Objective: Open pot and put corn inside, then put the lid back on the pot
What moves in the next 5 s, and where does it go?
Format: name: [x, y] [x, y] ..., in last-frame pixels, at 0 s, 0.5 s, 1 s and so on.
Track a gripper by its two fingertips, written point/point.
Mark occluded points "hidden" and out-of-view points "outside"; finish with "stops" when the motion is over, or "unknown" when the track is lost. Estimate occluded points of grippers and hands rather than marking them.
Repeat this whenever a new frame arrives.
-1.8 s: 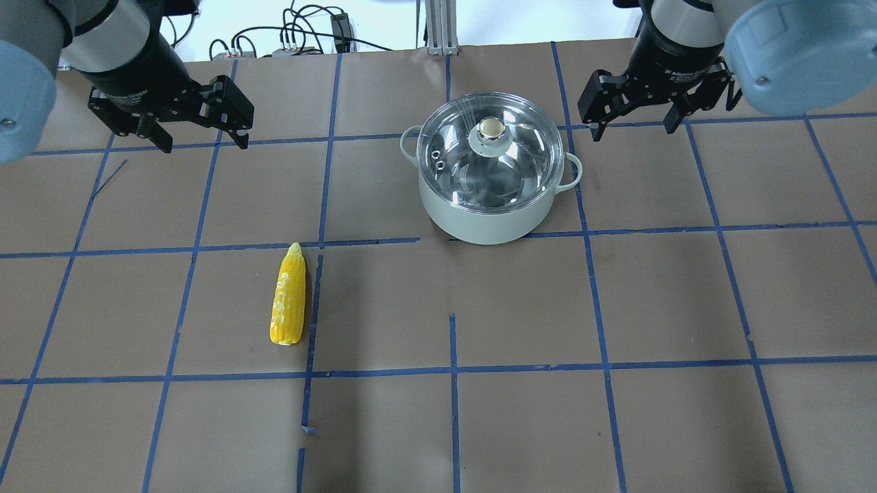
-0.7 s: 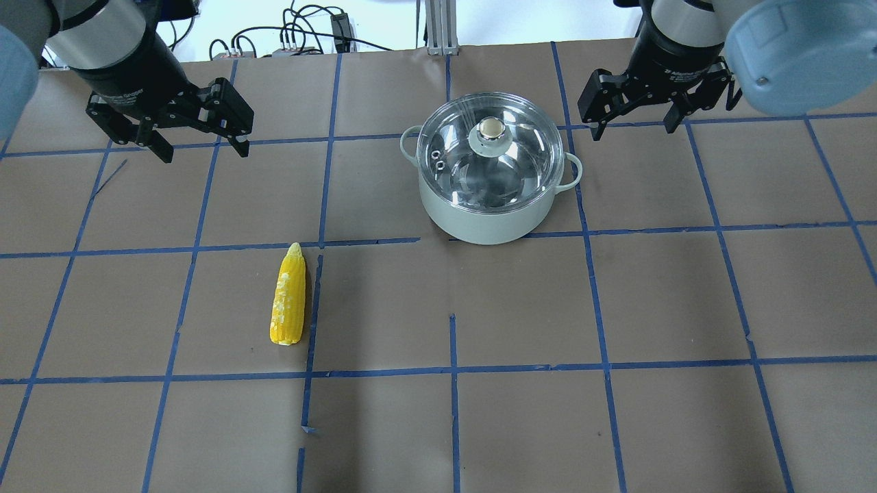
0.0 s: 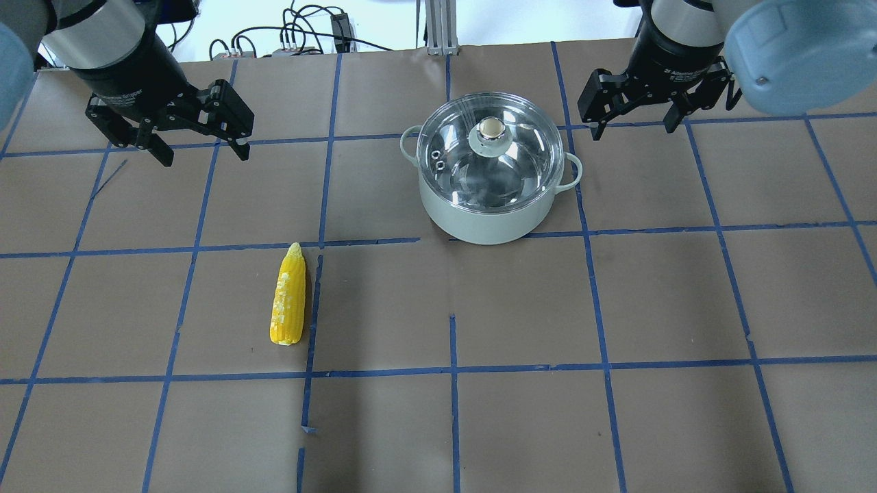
robot's right gripper: [596, 135]/[663, 128] [596, 133]/[663, 127] [586, 122]/[653, 115] [511, 117]/[575, 107] [476, 125]/[534, 116] [470, 127]/[523, 119] [468, 128]/[520, 120] [470, 130]/[517, 123] [479, 133]/[507, 129] [480, 133]/[508, 129] [481, 123]/[510, 119]

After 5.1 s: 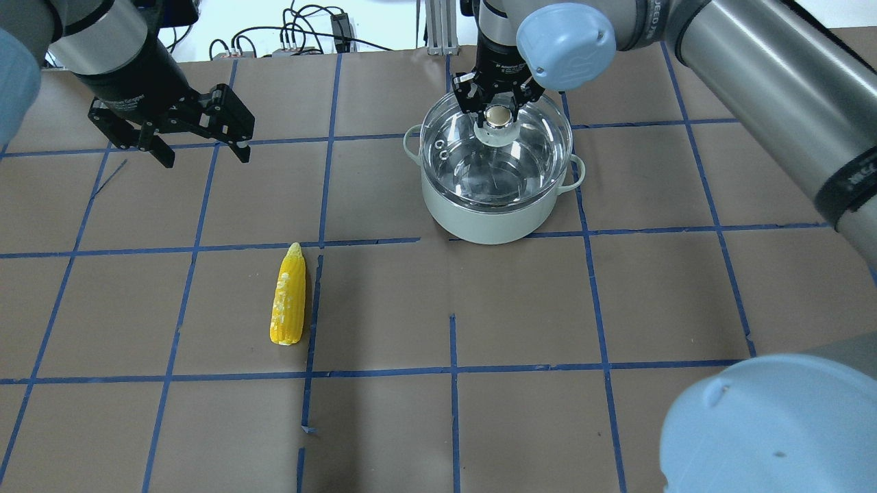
glass pot lid: [497, 142] [506, 135] [542, 116] [608, 103] [635, 123] [653, 139] [673, 164] [688, 184] stops
yellow corn cob: [288, 296] [288, 296] [288, 296] [288, 296] [288, 296] [286, 297] [283, 278] [282, 244] [328, 182] [421, 132] [489, 142]
robot's left gripper: [176, 162]/[245, 158] [215, 205]/[274, 204] [227, 249]/[276, 249] [248, 276]/[295, 277] [260, 287]/[305, 290] [269, 295]/[306, 298] [279, 286]/[295, 287] [279, 234]/[293, 234] [314, 167]/[329, 164] [407, 121]/[420, 115] [476, 131]/[488, 126]
robot's right gripper: [481, 122]/[510, 118] [492, 111]/[522, 106] [525, 90]/[558, 85] [600, 70]/[637, 65] [632, 92]/[669, 87] [636, 112]/[673, 107] [664, 139]/[700, 135] [672, 158]/[709, 153] stops

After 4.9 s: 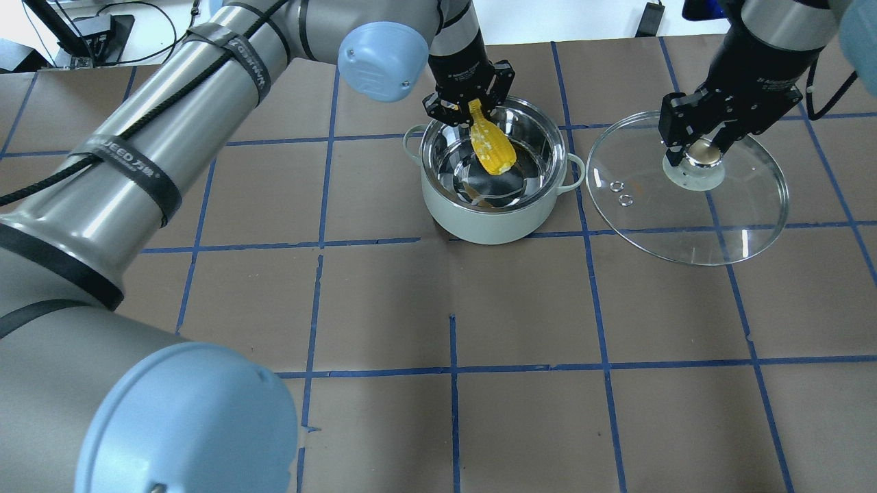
glass pot lid: [688, 188] [688, 188] [688, 188] [688, 188] [685, 177] [637, 163] [576, 150] [523, 145] [486, 147] stops
yellow corn cob: [489, 141] [490, 152] [491, 159] [483, 164] [483, 170] stops
robot's left gripper: [472, 129]/[485, 123] [476, 141]/[488, 136] [476, 150]/[488, 145] [459, 141]/[498, 126] [411, 101]/[464, 80] [277, 72]/[340, 58] [140, 116]/[215, 108] [151, 145]/[224, 136] [140, 147]/[215, 139] [155, 145]/[230, 137] [164, 138]/[238, 134]
robot's right gripper: [671, 160]/[708, 156] [672, 160]/[709, 155] [672, 160]/[709, 155] [672, 159]/[709, 155] [670, 153]/[707, 148] [634, 137]/[672, 133] [560, 124]/[595, 119] [497, 118]/[528, 113] [471, 125]/[500, 120] stops

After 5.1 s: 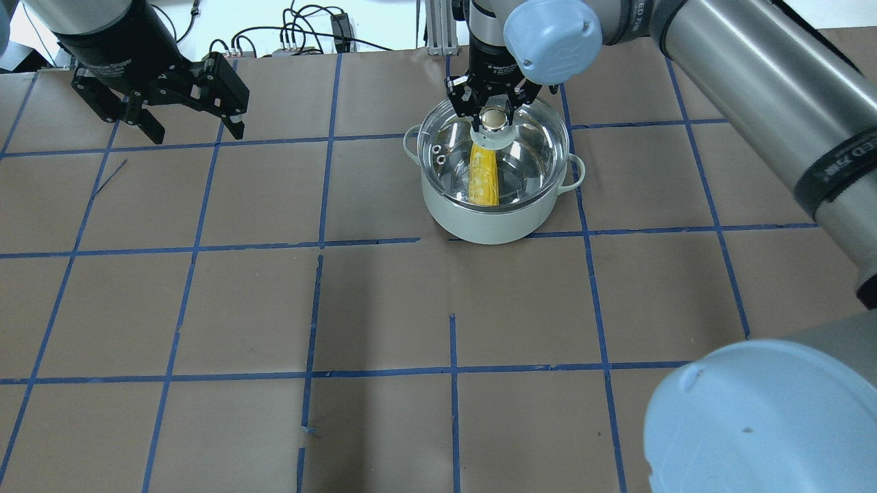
robot's left gripper: [164, 138]/[238, 133] [161, 133]/[234, 133] [145, 130]/[218, 129] stops
robot's right gripper: [477, 126]/[506, 121] [476, 128]/[505, 123] [477, 128]/[505, 123] [476, 129]/[505, 124] [476, 129]/[505, 124] [477, 129]/[507, 123] [476, 123]/[514, 117] [490, 92]/[543, 84] [563, 67]/[627, 62] [611, 105]/[680, 100] [615, 125]/[684, 120]

